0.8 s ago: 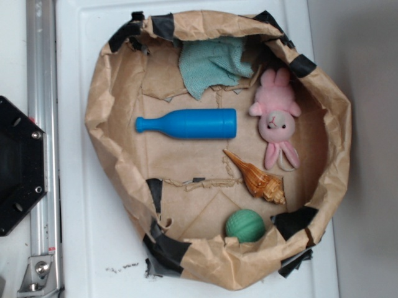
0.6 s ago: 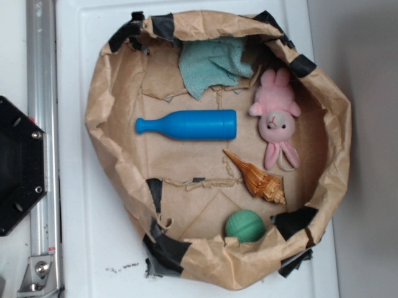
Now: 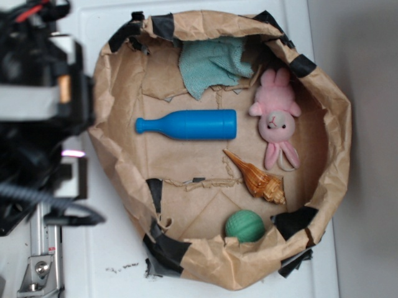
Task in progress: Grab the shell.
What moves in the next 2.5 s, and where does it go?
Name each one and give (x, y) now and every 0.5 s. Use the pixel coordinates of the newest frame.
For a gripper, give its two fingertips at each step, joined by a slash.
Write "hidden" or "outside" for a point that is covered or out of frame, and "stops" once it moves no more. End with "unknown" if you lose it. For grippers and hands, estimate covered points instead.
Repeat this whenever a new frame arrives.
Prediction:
black robot gripper: (65, 56)/(67, 177) (183, 78)/(171, 168) (246, 111)/(231, 188) (275, 127)/(259, 196) (283, 130)/(265, 196) (289, 133)/(271, 196)

